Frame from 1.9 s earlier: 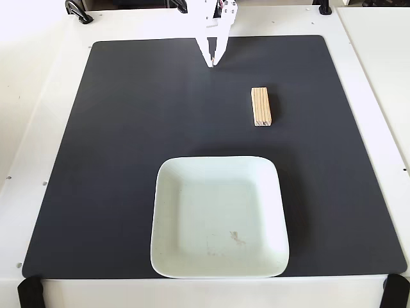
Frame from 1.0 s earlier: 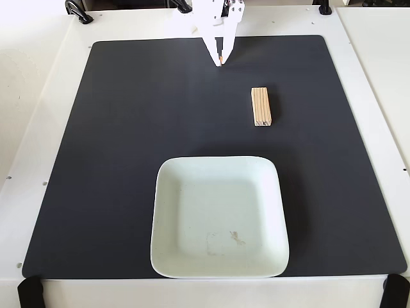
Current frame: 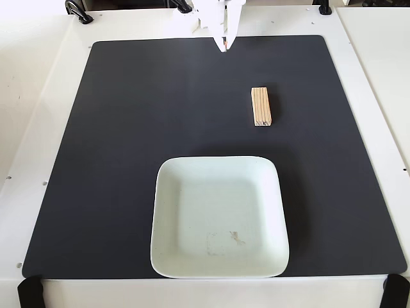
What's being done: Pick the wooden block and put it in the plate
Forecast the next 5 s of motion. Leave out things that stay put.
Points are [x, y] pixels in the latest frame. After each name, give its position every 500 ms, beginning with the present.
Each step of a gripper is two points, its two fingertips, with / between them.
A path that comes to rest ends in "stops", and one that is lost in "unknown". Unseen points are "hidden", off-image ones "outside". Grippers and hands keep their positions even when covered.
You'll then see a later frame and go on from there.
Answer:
wooden block: [261, 107] [261, 107] [261, 107] [261, 107] [261, 107] [261, 107] [265, 107] [248, 101] [220, 95] [187, 123] [175, 165]
white robot gripper: [224, 51]/[228, 49] [233, 32]/[238, 29] [259, 62]/[265, 60] [253, 83]/[273, 83] [247, 105]/[280, 107] [247, 111]/[277, 111] [254, 113]/[277, 111] [237, 107]/[259, 106] [207, 98]/[234, 100] [171, 122]/[200, 130] [159, 162]/[188, 172]

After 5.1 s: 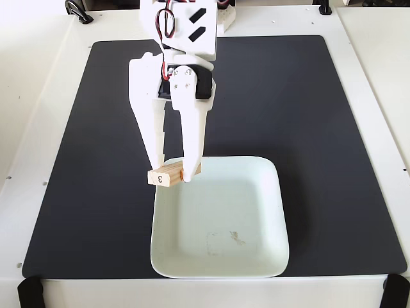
wooden block: [174, 173] [181, 205] [202, 207] [200, 212] [197, 216] [195, 219] stops
white robot gripper: [158, 171]/[187, 181] [163, 201]/[195, 213] [189, 207]/[220, 216] [187, 203]/[210, 208] [185, 199]/[199, 200] [189, 183]/[195, 182] [215, 121]/[221, 118] [234, 73]/[240, 70] [227, 69]/[232, 66] [221, 66]/[226, 64] [220, 66]/[225, 64]

